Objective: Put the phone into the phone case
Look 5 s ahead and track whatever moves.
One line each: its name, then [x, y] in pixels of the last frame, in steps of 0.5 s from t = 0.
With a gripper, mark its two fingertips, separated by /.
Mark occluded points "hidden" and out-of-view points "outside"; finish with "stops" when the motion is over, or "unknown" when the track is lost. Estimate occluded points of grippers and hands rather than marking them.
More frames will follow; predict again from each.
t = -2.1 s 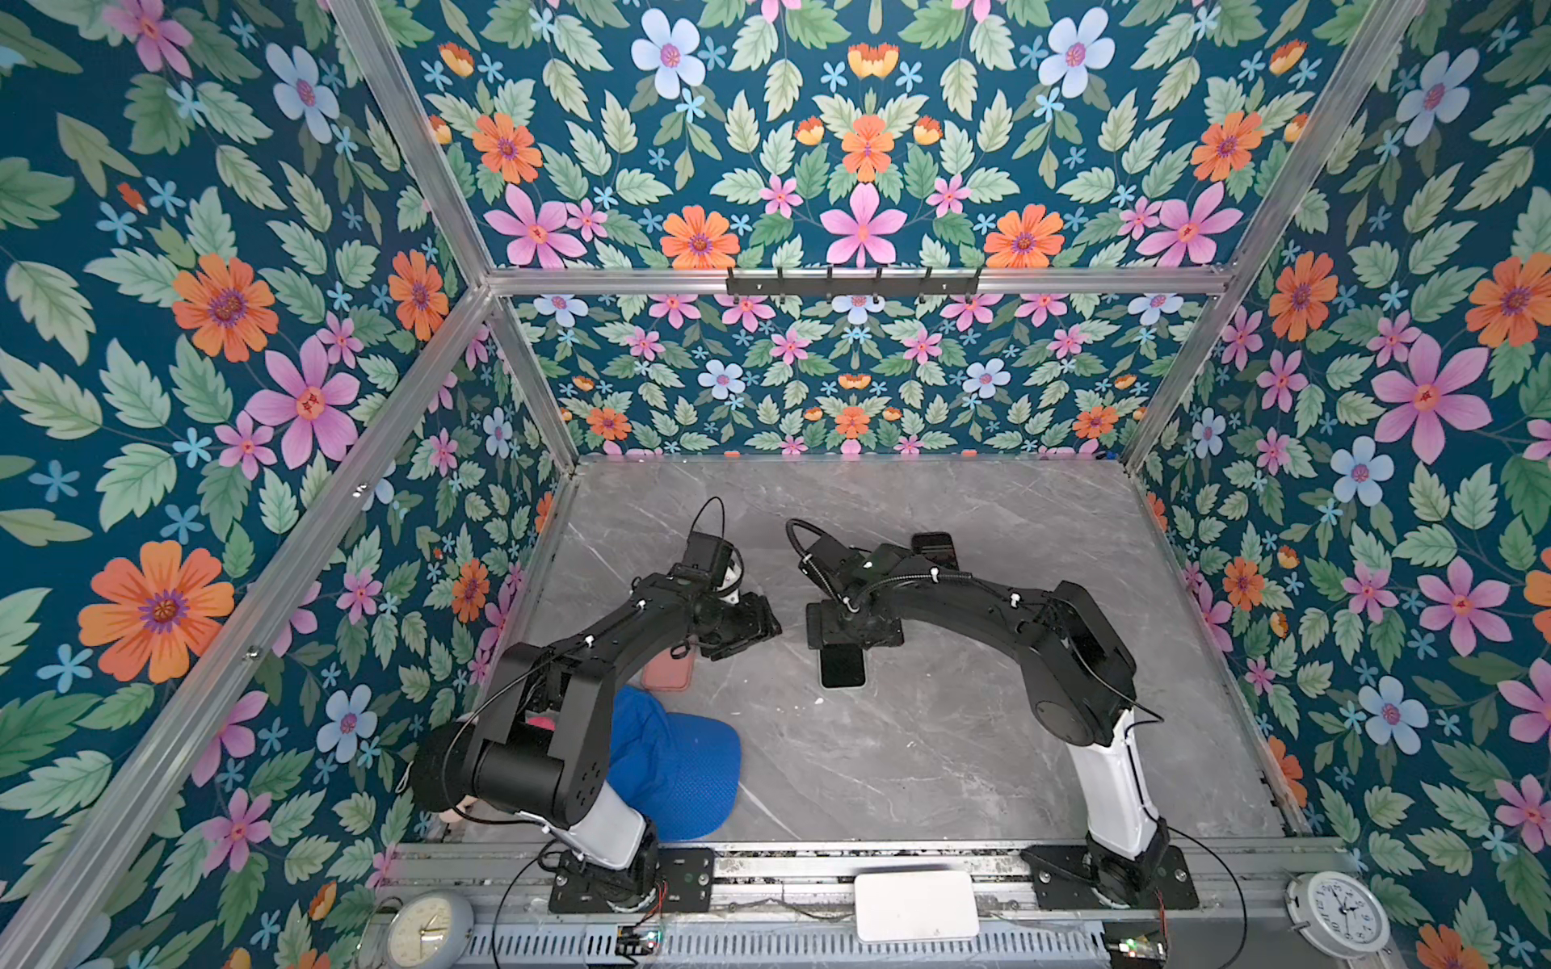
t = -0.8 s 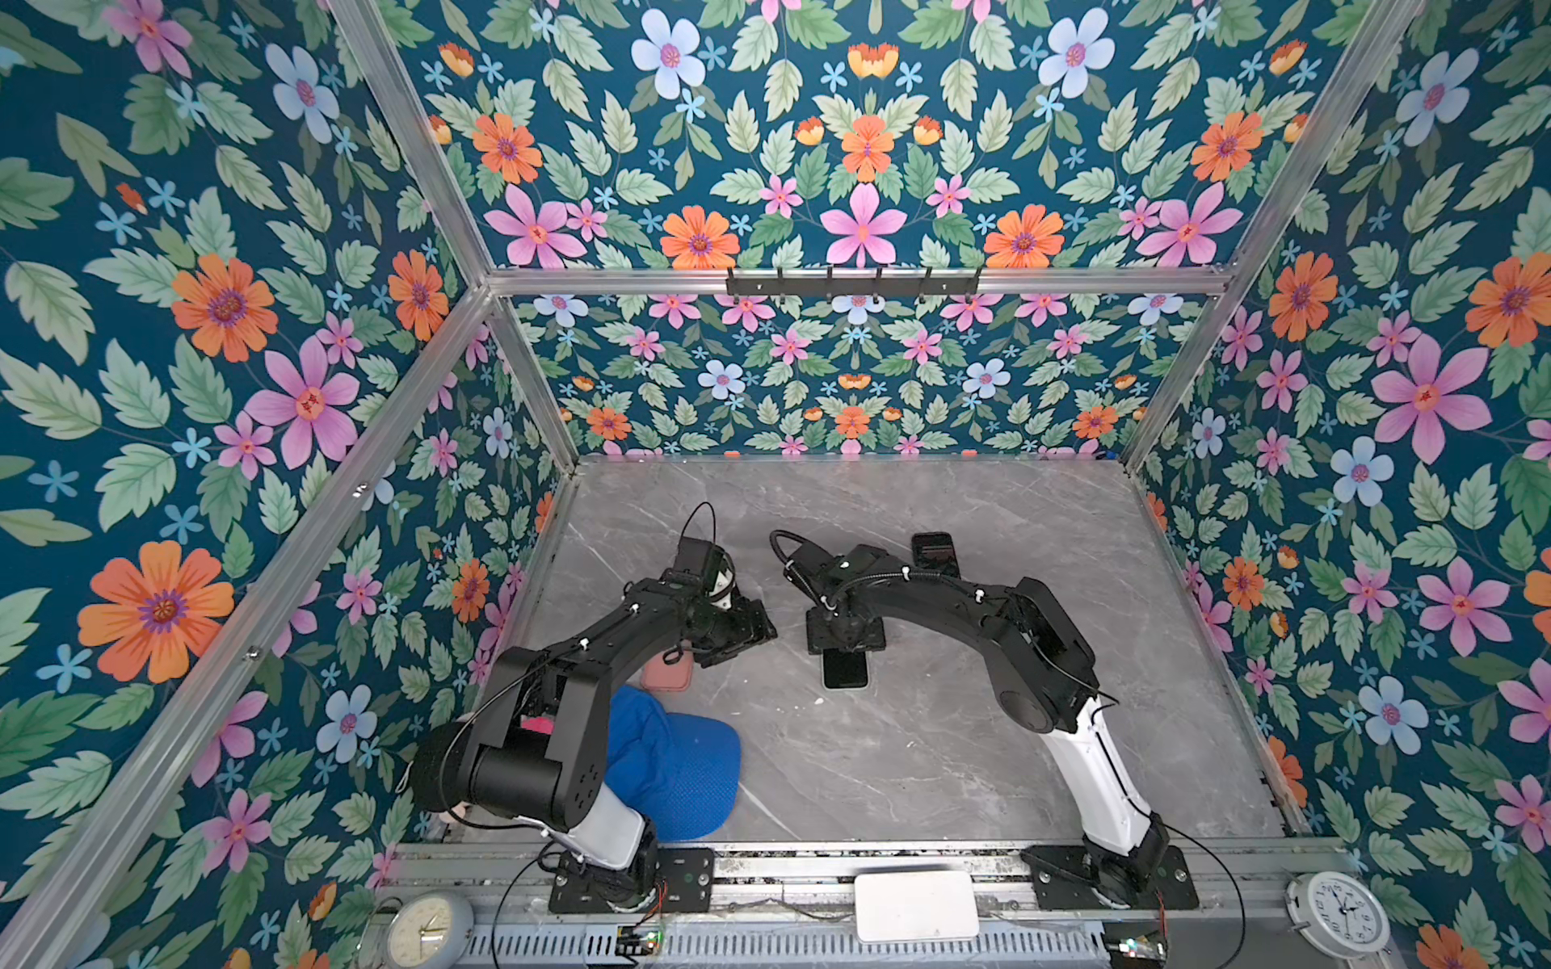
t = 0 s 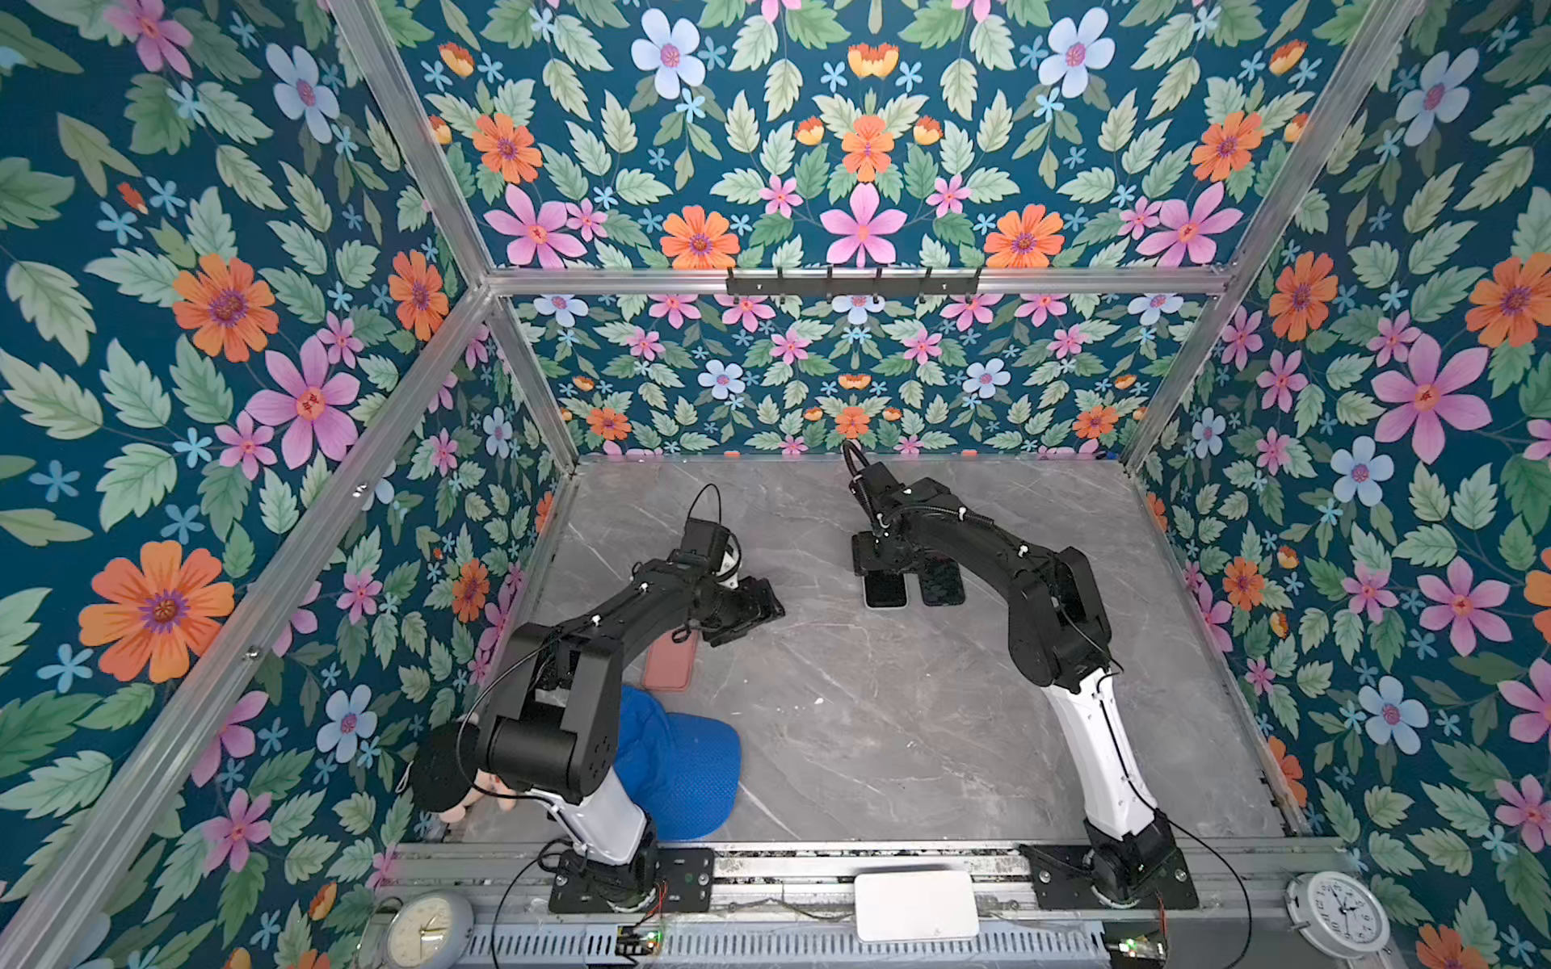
black phone: [720, 596] [720, 596] [720, 596] [720, 596] [720, 596] [720, 596] [720, 596] [721, 598] [745, 610] [759, 619] [759, 620]
pink phone case: [669, 647] [669, 647] [669, 647] [669, 647] [669, 647] [669, 647] [669, 647] [669, 647] [675, 644] [688, 641] [700, 640]
left gripper: [739, 632]/[780, 610] [739, 627]/[780, 606] [726, 624]/[766, 603] [713, 621]/[752, 600] [642, 636]/[681, 608] [619, 651]/[656, 619] [616, 658]/[651, 626] [624, 662]/[651, 633] [638, 665]/[664, 636] [657, 665]/[682, 638] [666, 664]/[690, 638]
right gripper: [860, 569]/[906, 567] [863, 574]/[909, 572] [859, 576]/[910, 572] [855, 578]/[911, 572] [792, 615]/[846, 597] [734, 623]/[784, 606] [706, 617]/[751, 604] [704, 614]/[746, 603] [726, 623]/[768, 611] stops

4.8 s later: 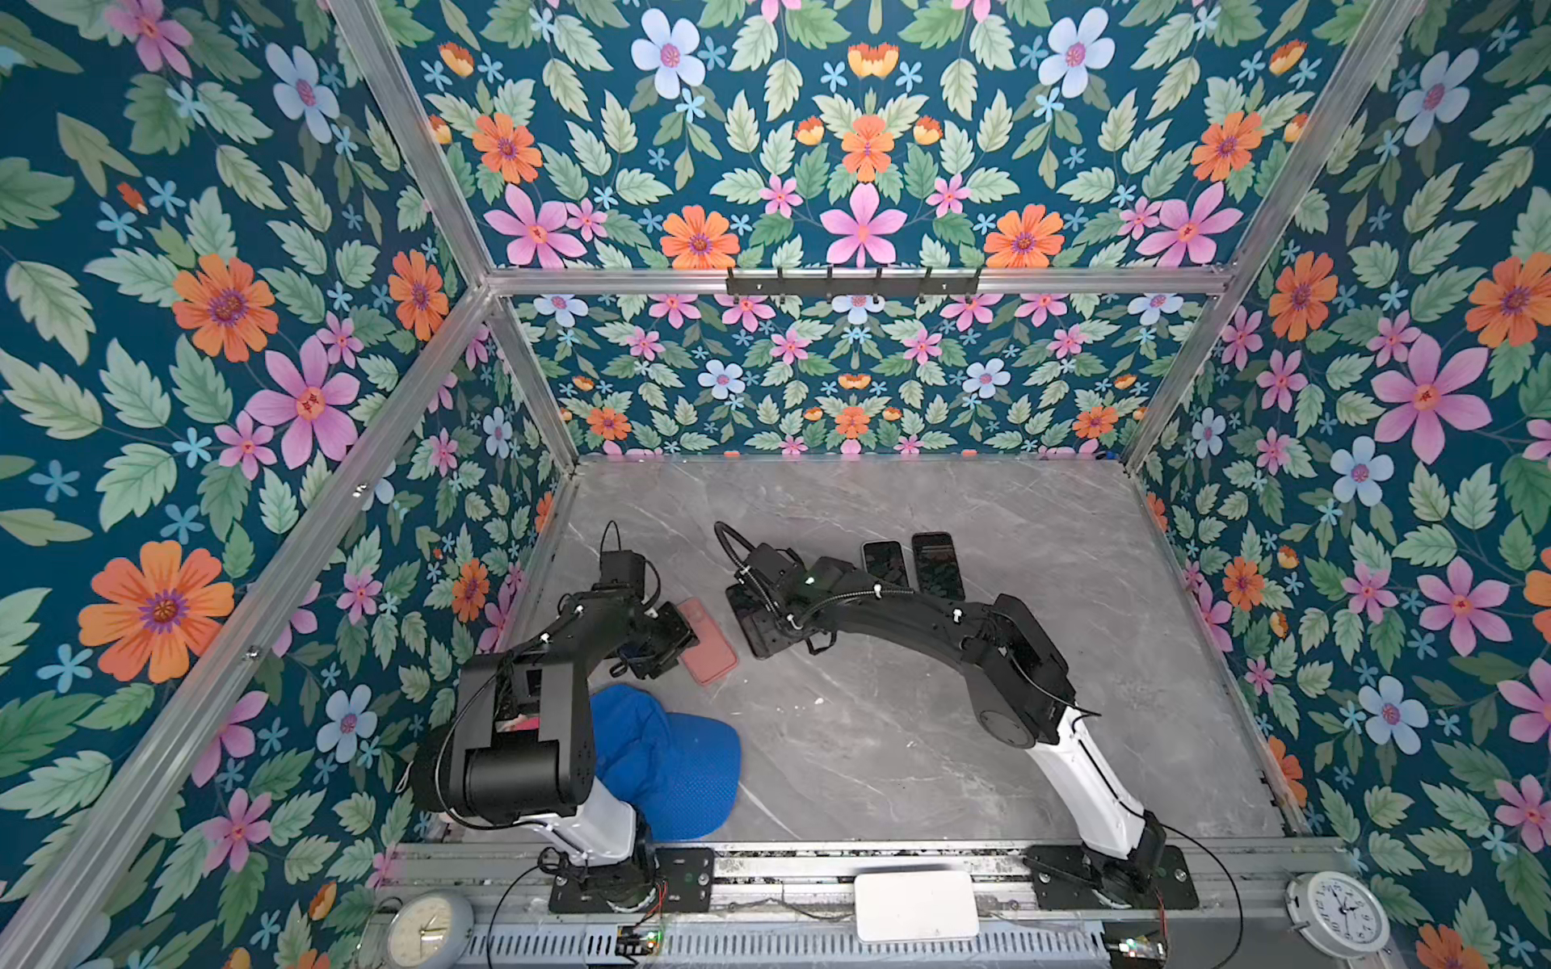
black phone: [759, 620] [759, 620] [761, 620] [777, 629] [805, 647] [818, 656] [818, 659] [817, 659] [816, 659] [816, 647] [812, 621]
left gripper: [669, 664]/[693, 640] [664, 664]/[688, 637] [666, 663]/[689, 636] [678, 658]/[699, 634] [700, 652]/[723, 629] [732, 646]/[755, 624] [764, 639]/[783, 622] [775, 633]/[790, 619] [779, 629]/[791, 618] [778, 620]/[790, 608] [769, 605]/[781, 590]
right gripper: [739, 630]/[783, 615] [736, 631]/[779, 613] [740, 630]/[781, 613] [755, 638]/[796, 620] [784, 655]/[825, 636] [799, 667]/[839, 648] [801, 671]/[840, 654] [800, 671]/[838, 654] [799, 671]/[838, 653] [800, 663]/[834, 643] [808, 644]/[829, 624]

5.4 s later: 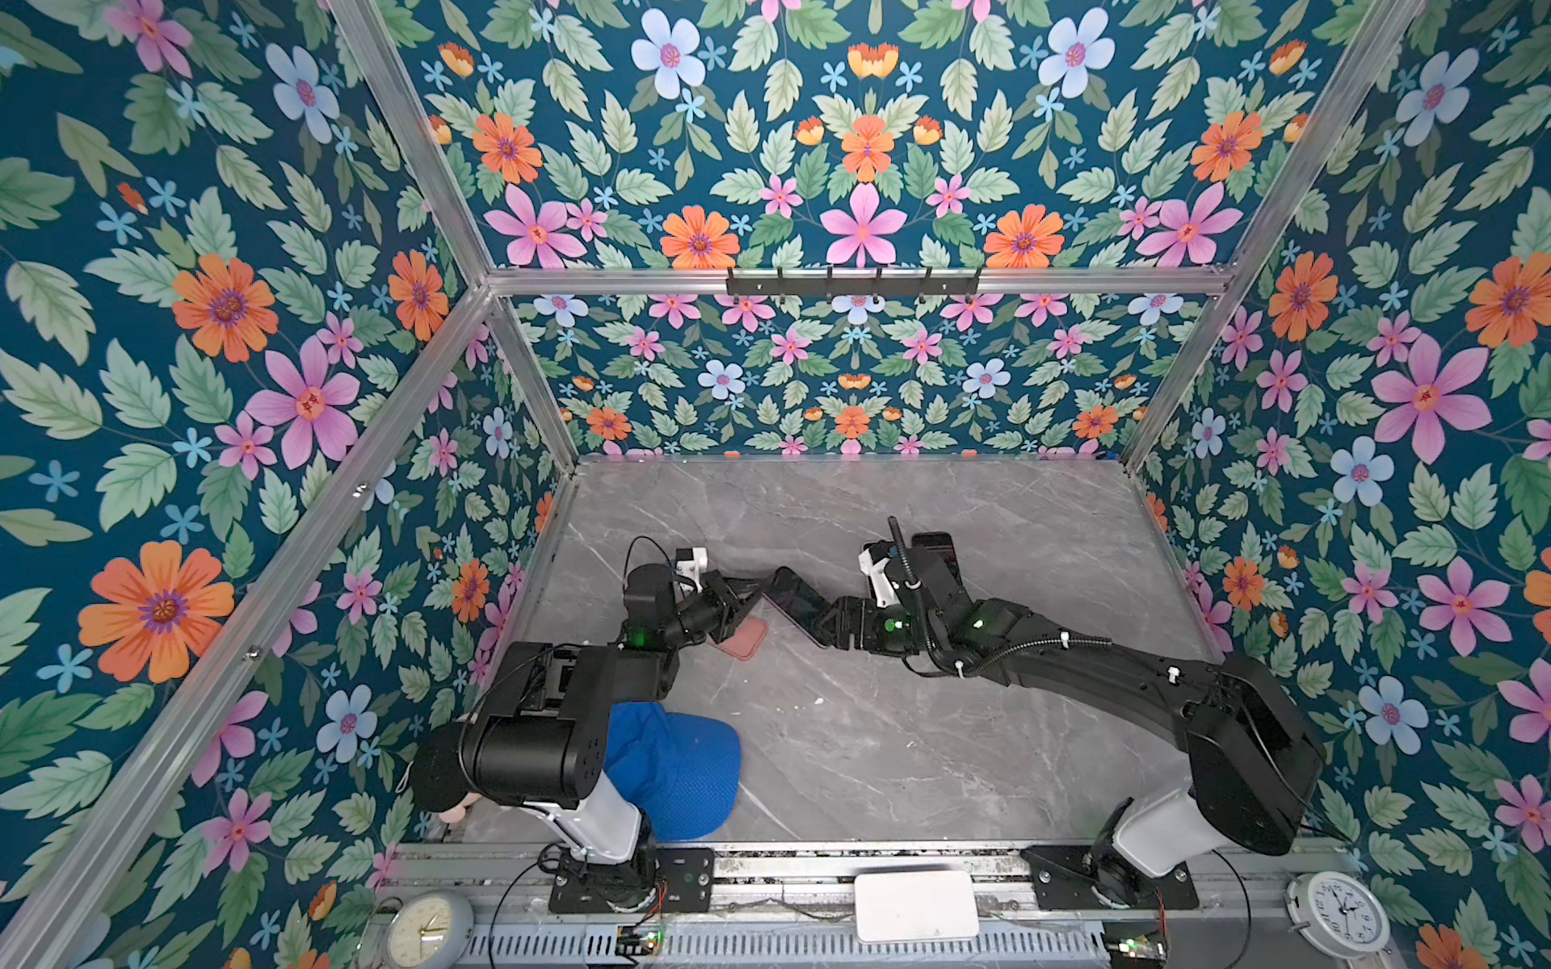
black phone: [805, 603] [805, 594] [805, 586] [802, 583] [802, 579] [801, 584] [796, 594] [792, 604] [791, 610] [794, 624] [790, 631]
pink phone case: [722, 625] [722, 625] [722, 625] [722, 625] [722, 625] [722, 625] [722, 625] [722, 625] [728, 628] [752, 641] [767, 648]
left gripper: [761, 594]/[773, 579] [759, 586]/[773, 572] [759, 581]/[771, 567] [756, 581]/[768, 566] [756, 585]/[767, 566] [746, 600]/[757, 576] [706, 607]/[724, 587] [676, 612]/[700, 595] [689, 611]/[714, 594] [713, 627]/[737, 607] [722, 640]/[746, 618]
right gripper: [817, 630]/[826, 610] [834, 618]/[838, 601] [838, 610]/[843, 596] [838, 607]/[843, 592] [837, 601]/[841, 586] [838, 602]/[840, 588] [833, 608]/[834, 595] [828, 613]/[828, 601] [828, 617]/[828, 604] [830, 629]/[830, 617] [827, 635]/[827, 623]

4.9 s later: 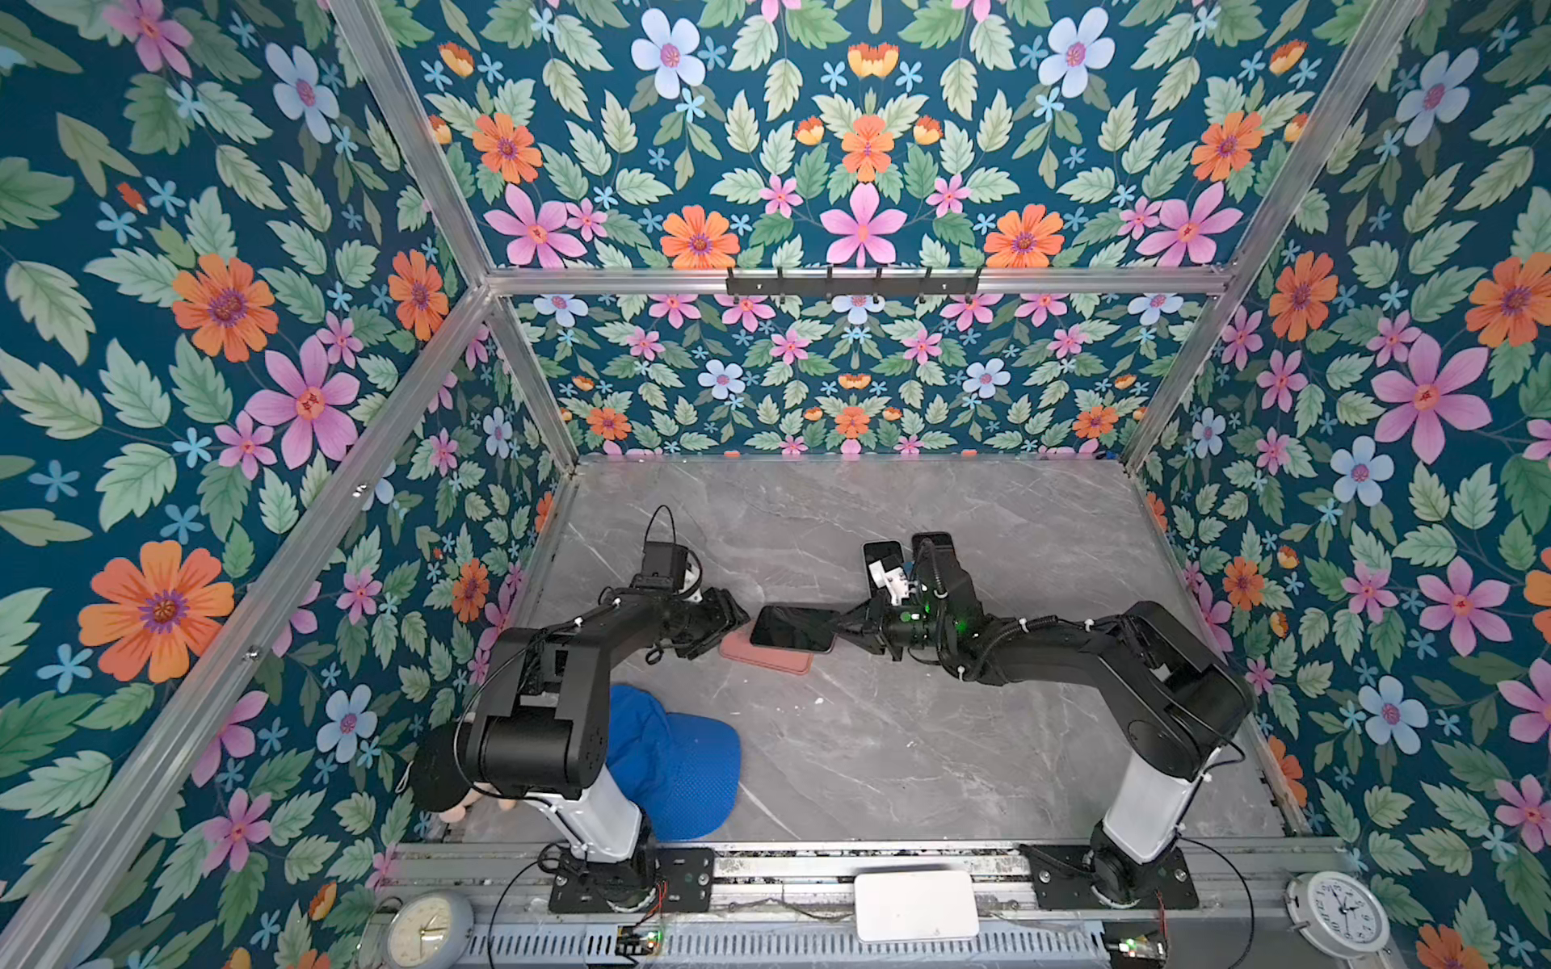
right gripper: [829, 632]/[829, 620] [821, 642]/[821, 630] [816, 644]/[816, 632] [812, 644]/[812, 632] [808, 644]/[808, 632] [809, 649]/[809, 637] [814, 656]/[813, 643] [823, 661]/[819, 644] [829, 667]/[824, 646] [823, 676]/[824, 650] [821, 679]/[823, 652]

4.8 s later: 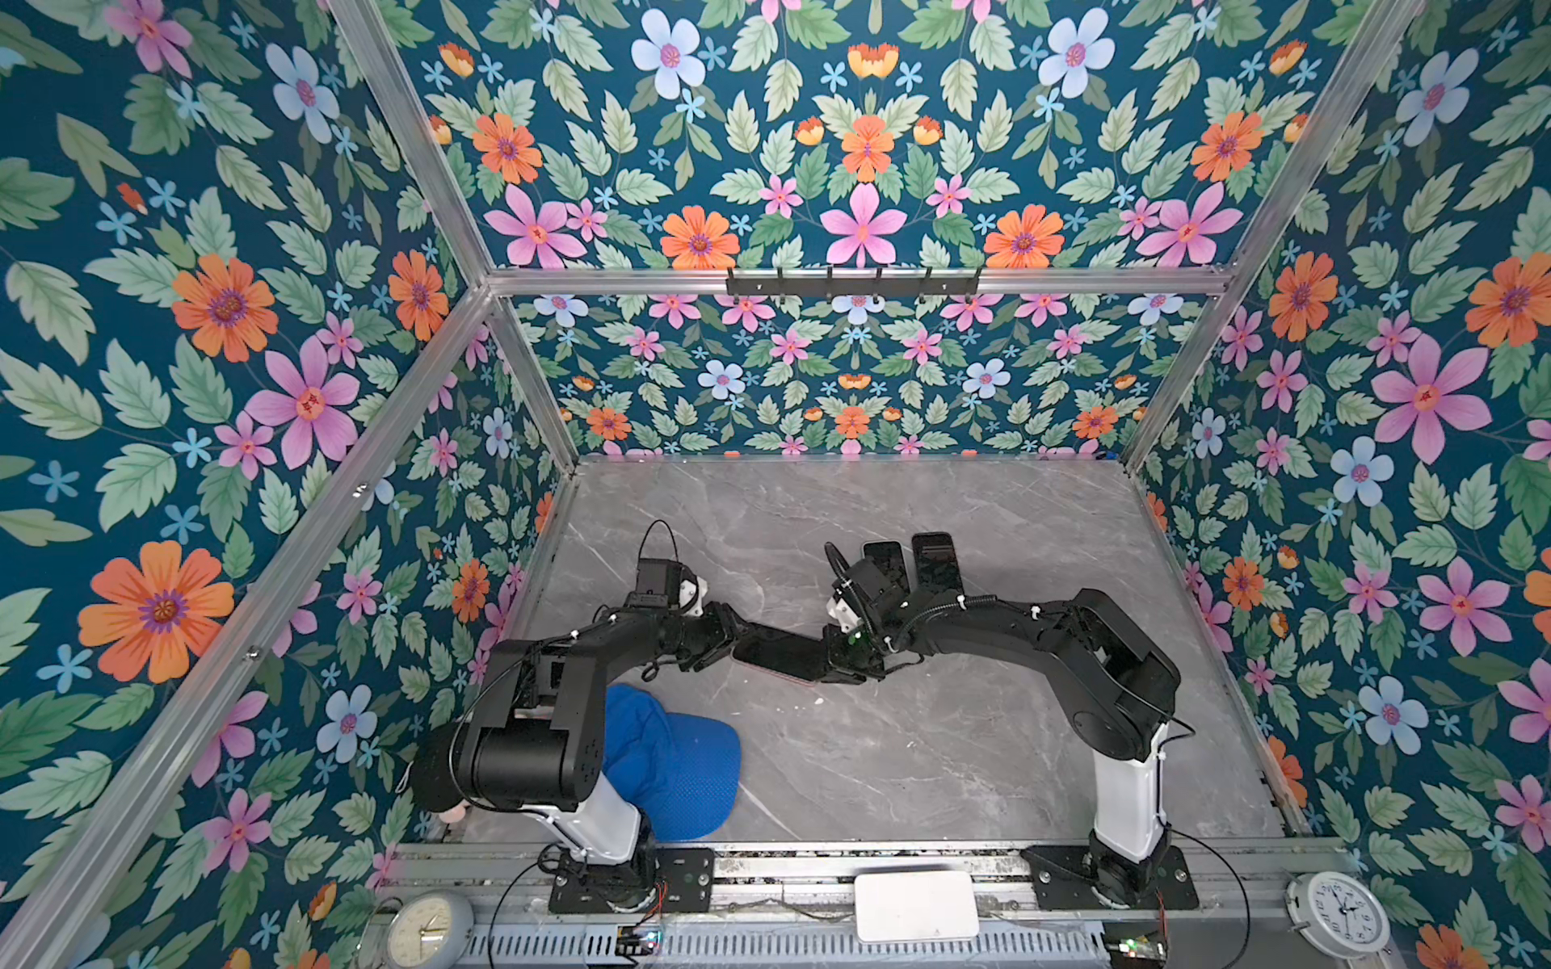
left gripper: [727, 652]/[744, 630] [729, 652]/[746, 630] [737, 658]/[754, 635] [744, 664]/[761, 640] [757, 665]/[771, 641] [771, 669]/[780, 645] [778, 686]/[785, 664] stops

